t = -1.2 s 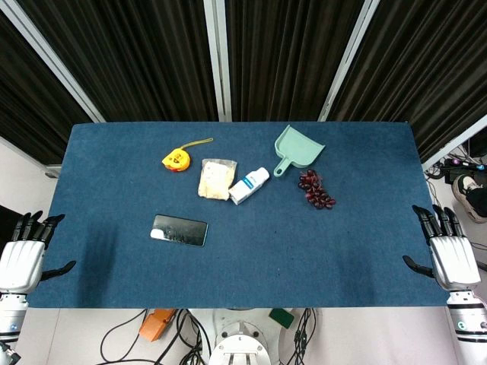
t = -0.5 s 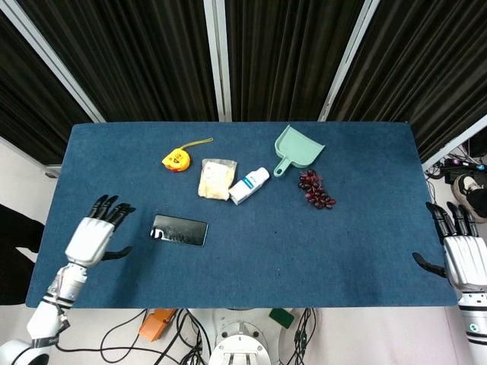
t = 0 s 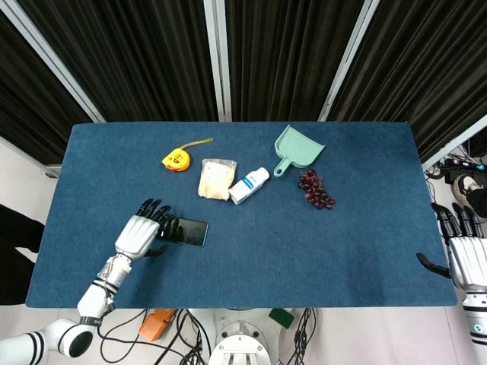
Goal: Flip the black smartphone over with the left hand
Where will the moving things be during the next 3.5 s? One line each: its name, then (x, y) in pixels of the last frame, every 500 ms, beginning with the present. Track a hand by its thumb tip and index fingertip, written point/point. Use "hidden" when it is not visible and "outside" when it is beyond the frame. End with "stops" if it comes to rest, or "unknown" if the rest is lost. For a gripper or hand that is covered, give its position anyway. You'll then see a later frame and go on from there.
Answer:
left robot hand: (167, 246)/(170, 208) (174, 247)/(178, 207) (178, 245)/(181, 206) (180, 241)/(184, 205) (175, 240)/(181, 214) (175, 238)/(181, 214) (137, 236)/(137, 208) (89, 235)/(81, 201)
right robot hand: (417, 253)/(431, 203) (419, 254)/(435, 204) (420, 254)/(437, 204) (423, 255)/(440, 206) (424, 257)/(442, 207) (428, 259)/(446, 210) (426, 260)/(444, 210) (423, 259)/(440, 209)

